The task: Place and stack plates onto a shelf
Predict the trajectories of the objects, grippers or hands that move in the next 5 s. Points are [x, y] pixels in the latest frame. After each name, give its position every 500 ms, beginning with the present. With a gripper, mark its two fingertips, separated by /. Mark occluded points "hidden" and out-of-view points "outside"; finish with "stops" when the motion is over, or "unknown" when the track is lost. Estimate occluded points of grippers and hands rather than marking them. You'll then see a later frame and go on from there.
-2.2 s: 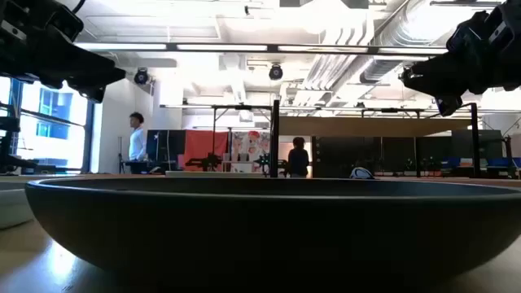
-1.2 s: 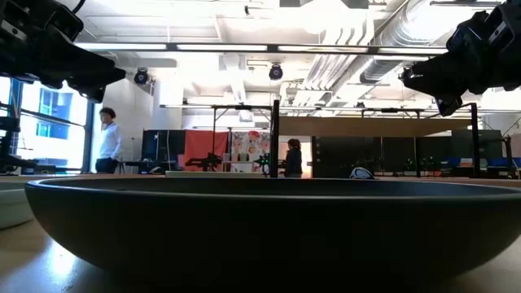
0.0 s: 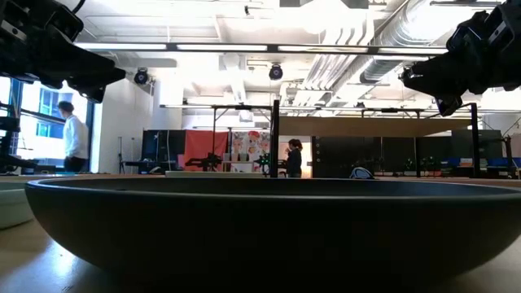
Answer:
robot's left gripper: [123, 74]/[114, 67] [123, 72]/[114, 64] [123, 74]/[116, 63] [131, 61]/[126, 46] [133, 45]/[129, 30] [136, 50]/[133, 36] [136, 50]/[133, 36] [136, 51]/[133, 37] [136, 51]/[133, 37] [134, 69]/[132, 55] [134, 69]/[131, 55]
robot's right gripper: [412, 73]/[406, 83] [412, 73]/[406, 83] [412, 73]/[406, 83] [409, 63]/[404, 76] [406, 53]/[401, 66] outside outside outside/[332, 2] [308, 13]/[317, 36] [335, 95]/[348, 115] [355, 156]/[369, 171]

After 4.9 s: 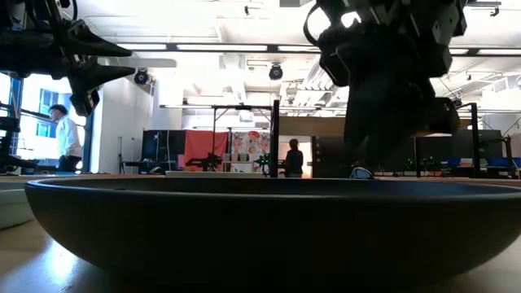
black plate: [279, 231] [279, 231] [285, 230] [297, 204] [244, 109] [204, 24] [260, 24] [288, 57] [308, 77] [318, 88] [320, 103]
robot's left gripper: [134, 69]/[131, 55] [134, 69]/[131, 55] [134, 69]/[131, 55] [134, 69]/[131, 55] [134, 69]/[131, 56] [133, 76]/[131, 63] [133, 77]/[131, 64] [134, 77]/[132, 64] [136, 81]/[135, 69] stops
robot's right gripper: [353, 146]/[366, 162] [361, 182]/[374, 195] [373, 201]/[385, 210] [395, 202]/[395, 202] [359, 147]/[359, 147] [308, 62]/[308, 62] [297, 33]/[297, 33] [308, 60]/[308, 60] [334, 81]/[334, 81] [339, 91]/[339, 91] [341, 105]/[341, 105]

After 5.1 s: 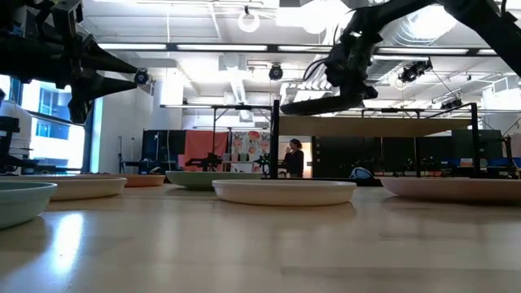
green plate: [215, 180] [215, 180] [215, 180] [215, 180] [215, 180] [215, 180] [215, 180] [215, 180] [214, 178] [209, 166] [206, 148]
robot's left gripper: [137, 83]/[137, 72] [137, 83]/[137, 72] [137, 83]/[137, 72] [138, 56]/[137, 44] [150, 0]/outside [190, 57]/[192, 56] [204, 116]/[203, 117] [200, 154]/[198, 156] [193, 178]/[191, 182] [193, 181]/[193, 181] [197, 145]/[197, 145]
robot's right gripper: [342, 107]/[342, 107] [341, 115]/[341, 115] [340, 115]/[344, 117] [332, 89]/[336, 93] [317, 48]/[320, 54] [308, 33]/[310, 40] [303, 23]/[304, 31] [302, 25]/[303, 32] [301, 25]/[303, 32] [301, 25]/[303, 32] [293, 17]/[296, 24]

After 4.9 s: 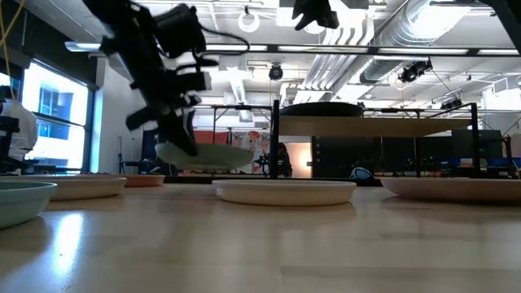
green plate: [205, 155] [212, 98] [218, 40] [222, 23] [225, 10] [225, 10] [232, 14] [248, 37] [269, 72] [292, 74] [315, 85]
robot's left gripper: [196, 151]/[196, 151] [183, 86]/[183, 86] [177, 36]/[177, 36] [184, 13]/[184, 13] [178, 5]/[178, 5] [179, 5]/[176, 6] [180, 13]/[170, 13] outside [211, 14]/[209, 13] [214, 38]/[216, 38] [212, 50]/[215, 50]
robot's right gripper: [293, 19]/[296, 26] [291, 7]/[296, 15] [291, 0]/[298, 7] outside/[292, 6] [285, 20]/[294, 26] [287, 26]/[288, 27] [288, 27]/[288, 27] [291, 46]/[291, 46] [298, 66]/[298, 66] [315, 76]/[315, 76] [334, 89]/[334, 89]

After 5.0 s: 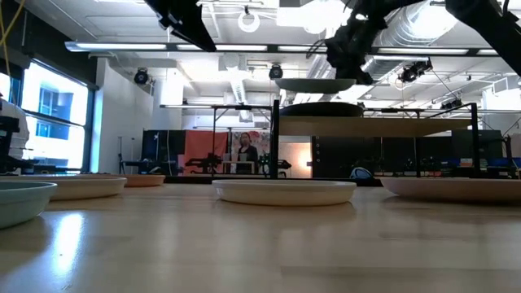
green plate: [315, 85] [322, 100] stops
robot's left gripper: [212, 50]/[215, 50] [211, 54]/[214, 54] [212, 54]/[215, 54] [212, 54]/[215, 54] [212, 54]/[215, 54] [212, 55]/[215, 54] [200, 68]/[203, 67] [180, 81]/[182, 80] stops
robot's right gripper: [334, 89]/[334, 89] [341, 106]/[341, 106] [337, 112]/[337, 112] [338, 112]/[338, 112] [338, 107]/[343, 111] [333, 91]/[339, 96] [321, 53]/[325, 60] [310, 19]/[316, 28] outside outside outside

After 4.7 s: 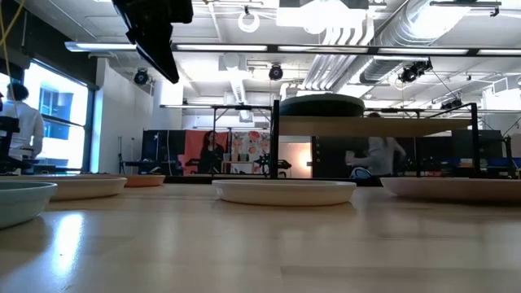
light grey plate: hidden hidden hidden hidden hidden [518, 102] [475, 83] [420, 64] [375, 55] [334, 53] [323, 73]
robot's left gripper: [178, 82]/[178, 80] [177, 82]/[178, 80] [178, 82]/[178, 80] [178, 82]/[178, 80] [178, 82]/[178, 80] [178, 82]/[178, 80] [178, 82]/[178, 80] [179, 82]/[180, 80] [179, 86]/[181, 84] [178, 91]/[181, 89] [175, 93]/[181, 91]
robot's right gripper: outside outside outside outside outside outside [413, 28]/[413, 28] [344, 2]/[344, 2] [335, 21]/[335, 21] [324, 43]/[324, 43] [328, 69]/[328, 69]

